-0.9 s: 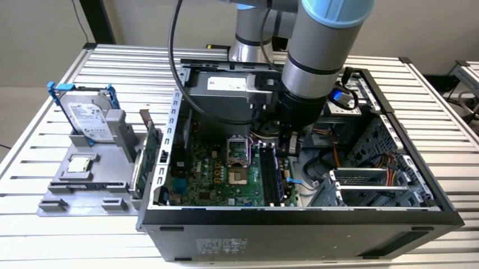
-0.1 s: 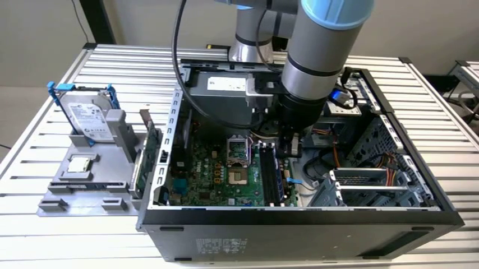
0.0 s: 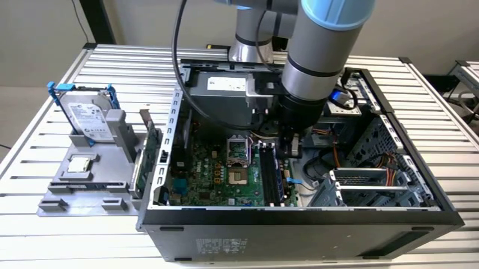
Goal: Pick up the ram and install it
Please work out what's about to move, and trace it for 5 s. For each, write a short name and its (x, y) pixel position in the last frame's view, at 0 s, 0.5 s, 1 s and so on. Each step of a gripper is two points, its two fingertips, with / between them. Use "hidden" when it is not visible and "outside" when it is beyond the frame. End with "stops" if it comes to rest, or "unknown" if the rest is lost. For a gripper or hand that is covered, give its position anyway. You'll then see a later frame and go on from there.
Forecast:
gripper: (280, 157)/(280, 157) (280, 159)/(280, 159) (281, 163)/(281, 163) (281, 168)/(281, 168) (282, 169)/(282, 169) (281, 172)/(281, 172) (280, 174)/(280, 174) (279, 177)/(279, 177) (280, 173)/(280, 173) (282, 167)/(282, 167) (285, 160)/(285, 160)

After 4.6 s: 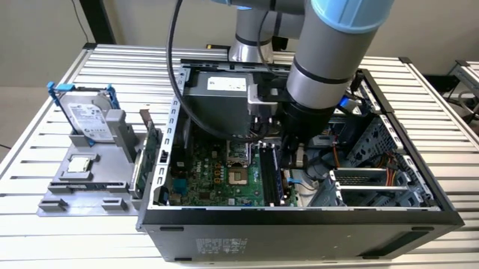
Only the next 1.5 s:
gripper: (283, 166)/(283, 166) (285, 159)/(285, 159) (288, 151)/(288, 151) (289, 149)/(289, 149)

